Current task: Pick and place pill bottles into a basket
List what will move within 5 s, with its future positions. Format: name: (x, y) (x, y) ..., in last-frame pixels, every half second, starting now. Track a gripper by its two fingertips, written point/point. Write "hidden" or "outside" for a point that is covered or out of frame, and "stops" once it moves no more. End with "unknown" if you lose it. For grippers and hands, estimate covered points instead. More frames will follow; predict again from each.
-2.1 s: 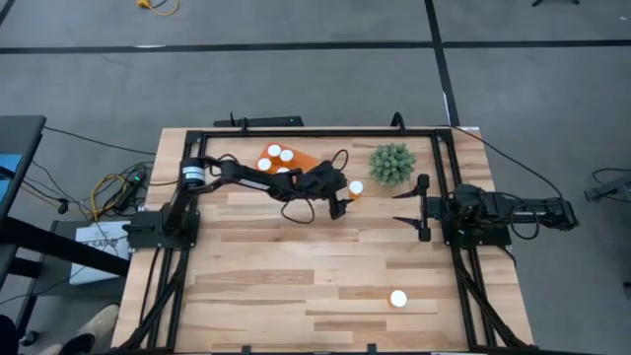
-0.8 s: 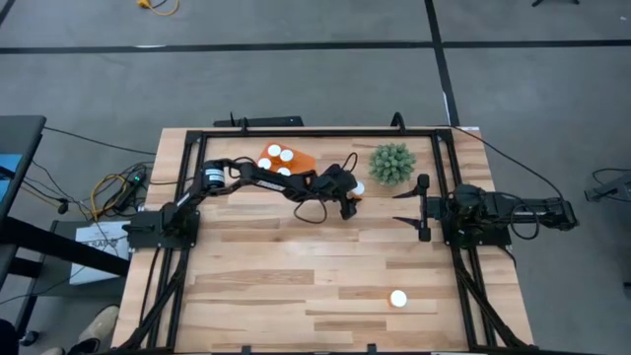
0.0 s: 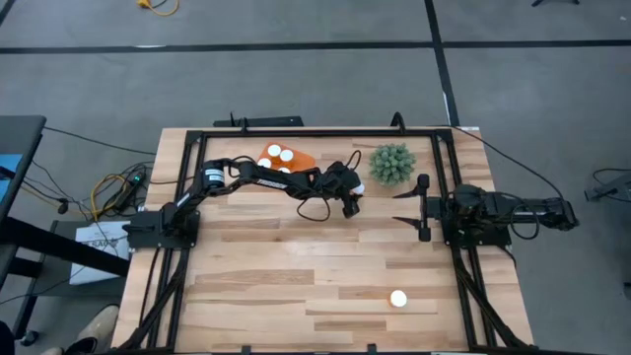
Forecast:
white-capped orange pill bottle: (357, 189) (354, 173) (321, 160) (308, 159) (301, 160) (301, 162) (302, 164) stops
robot's left gripper: (357, 186)/(361, 195) (353, 168)/(357, 178) (321, 154)/(327, 164) (306, 151)/(312, 159) (301, 156)/(308, 163) (302, 156)/(308, 163) (301, 156)/(309, 164) (304, 152)/(312, 162) (298, 168)/(301, 184) (263, 207)/(261, 225) (244, 228)/(238, 246)

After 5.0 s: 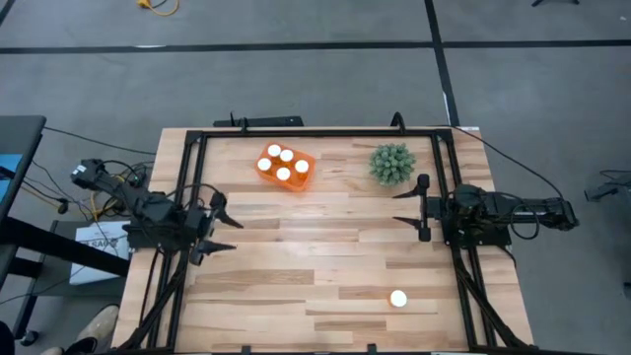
robot's left gripper: (244, 228)/(238, 246) (237, 242)/(227, 259) (236, 242)/(226, 259) (241, 245)/(232, 261) stops
robot's right gripper: (392, 217)/(392, 198) (392, 217)/(392, 198) (392, 217)/(392, 198) (392, 217)/(392, 198) (392, 217)/(392, 198) (397, 205)/(394, 192) (412, 229)/(404, 214) (412, 262)/(407, 242) (412, 294)/(412, 274) (404, 302)/(405, 283) (402, 308)/(402, 289)

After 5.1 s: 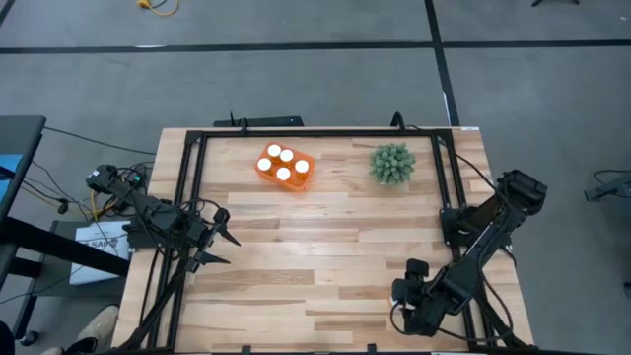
white-capped orange pill bottle: (397, 298) hidden hidden hidden (322, 188) (311, 175) (305, 175) (303, 174) (304, 177) (292, 177) (293, 180)
robot's right gripper: (400, 307)/(401, 287) (396, 303)/(397, 285) (382, 285)/(382, 270) (345, 244)/(344, 230) (320, 193)/(322, 179) (310, 178)/(312, 166) (298, 186)/(300, 174) (302, 181)/(303, 170) (304, 184)/(306, 172) (302, 183)/(304, 170) (303, 212)/(301, 198)

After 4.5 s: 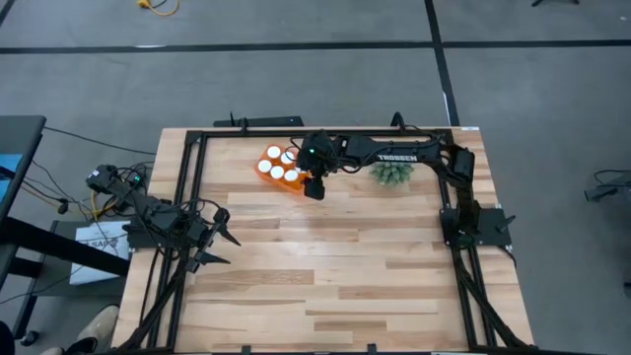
robot's right gripper: (302, 183)/(304, 170) (303, 212)/(301, 198) (318, 243)/(312, 228) (355, 254)/(348, 237) (383, 262)/(373, 245) (396, 265)/(386, 249) (410, 260)/(399, 244) (412, 251)/(403, 235) (410, 251)/(401, 234) stops

